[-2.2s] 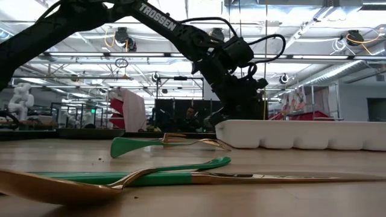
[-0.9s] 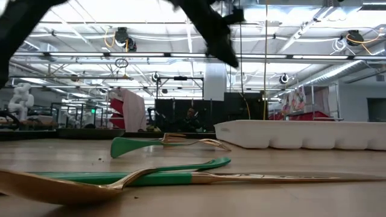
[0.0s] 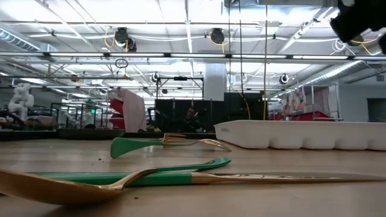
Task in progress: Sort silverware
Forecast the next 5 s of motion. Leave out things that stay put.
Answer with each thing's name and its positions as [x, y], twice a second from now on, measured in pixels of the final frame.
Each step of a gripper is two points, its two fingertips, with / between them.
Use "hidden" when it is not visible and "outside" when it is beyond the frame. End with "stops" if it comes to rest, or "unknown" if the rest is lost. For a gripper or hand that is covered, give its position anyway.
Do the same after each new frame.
green-handled gold spoon: hidden hidden hidden hidden hidden hidden hidden [275, 91] [246, 99] [233, 102] [239, 102]
robot's right gripper: outside outside outside outside outside outside [329, 79]/[329, 79] [261, 92]/[261, 92] [231, 101]/[231, 101] [225, 106]/[225, 106] [242, 101]/[242, 102]

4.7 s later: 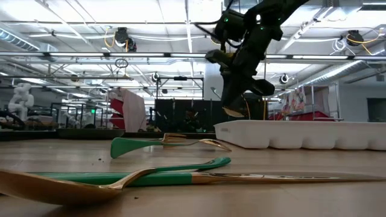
green-handled gold spoon: [227, 104] [247, 100] [249, 106] [244, 115] [241, 120] [239, 124] [238, 127] hidden hidden hidden hidden
robot's left gripper: outside outside outside outside outside outside outside outside outside [124, 54]/[128, 51] [119, 78]/[127, 72]
robot's right gripper: [222, 105]/[222, 105] [247, 99]/[247, 99] [248, 108]/[248, 108] [243, 116]/[243, 116] [237, 123]/[237, 123] [236, 124]/[236, 124] [238, 131]/[238, 131] [233, 128]/[246, 132] [240, 76]/[251, 82] [317, 55]/[325, 57] [289, 23]/[277, 34]

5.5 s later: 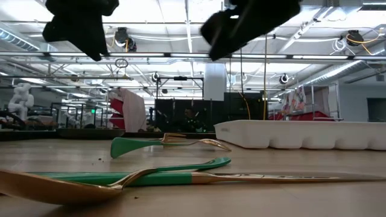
green-handled gold spoon: [112, 182] [113, 182] [114, 182] [113, 180] [139, 161] [184, 132] [229, 102] [243, 99] [237, 113] [232, 125] [228, 134]
green-handled gold knife: [196, 178] [197, 178] [199, 178] [197, 178] [207, 179] [223, 182] [239, 185] [246, 186] stops
robot's left gripper: [100, 62]/[106, 56] [88, 63]/[92, 58] [89, 63]/[93, 58] [91, 62]/[95, 58] [91, 62]/[95, 58] [90, 63]/[94, 59] [92, 63]/[96, 59] [95, 62]/[100, 59] [103, 58]/[109, 55] [124, 50]/[131, 46] [128, 48]/[135, 44]
robot's right gripper: [233, 45]/[213, 58] [181, 66]/[155, 78] [187, 161]/[158, 153] [193, 169]/[178, 163] [198, 173]/[198, 173] [224, 117]/[224, 117] [259, 74]/[258, 74] [251, 61]/[251, 61] [265, 27]/[265, 27] [282, 25]/[282, 25] [270, 54]/[263, 62]

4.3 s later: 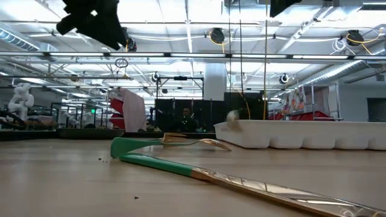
green-handled gold spoon: [234, 121] [230, 130] [226, 140] [223, 145] [229, 146] [245, 147] [245, 114] [239, 72] [236, 36] [238, 29] [241, 23]
robot's left gripper: [121, 50]/[127, 47] [126, 49]/[133, 45] [128, 49]/[135, 45] [126, 51]/[133, 46] [125, 51]/[132, 46] [125, 52]/[132, 46] [126, 51]/[132, 46] [125, 46]/[131, 40] [136, 42]/[143, 36] [183, 26]/[188, 17] [228, 26]/[230, 15]
robot's right gripper: [272, 19]/[272, 19] [273, 38]/[271, 39] [225, 77]/[228, 91] [212, 125]/[221, 127] [232, 145]/[240, 144] [255, 149]/[255, 149] [250, 116]/[250, 116] [237, 51]/[237, 51] [240, 39]/[240, 39] [239, 33]/[239, 33] [243, 21]/[243, 21]

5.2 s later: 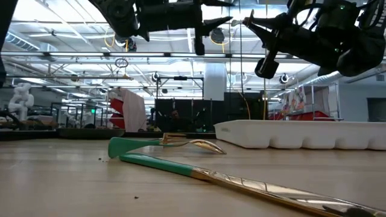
green-handled gold spoon: [241, 22] hidden hidden hidden hidden hidden hidden hidden hidden [224, 72] [232, 101]
robot's left gripper: [234, 16]/[235, 5] [235, 0]/outside outside outside outside outside outside [231, 20]/[231, 19] [227, 46]/[227, 46] [234, 70]/[234, 70] [241, 101]/[241, 101]
robot's right gripper: [243, 21]/[243, 21] [239, 0]/[239, 0] outside outside outside outside outside [233, 10]/[226, 29] [263, 31]/[262, 51] [301, 13]/[303, 31] [307, 9]/[309, 28]

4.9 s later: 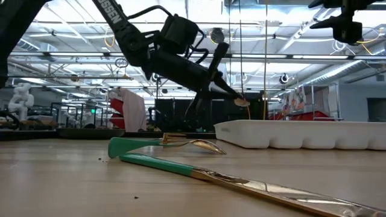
green-handled gold spoon: [232, 96] [234, 122] hidden hidden hidden hidden hidden hidden hidden hidden hidden
robot's left gripper: [241, 98]/[241, 97] [240, 115]/[240, 115] [241, 115]/[242, 113] [241, 113]/[243, 111] [199, 35]/[201, 32] [151, 81]/[153, 79] [155, 106]/[157, 106] [164, 117]/[169, 115] [162, 131]/[171, 129] [158, 133]/[167, 133] [159, 143]/[168, 143]
robot's right gripper: [307, 9]/[309, 28] [307, 9]/[309, 27] [307, 9]/[308, 27] [308, 7]/[308, 26] [323, 19]/[322, 37] [315, 53]/[318, 64] [304, 63]/[309, 72] [301, 62]/[306, 71] [291, 56]/[297, 66] stops

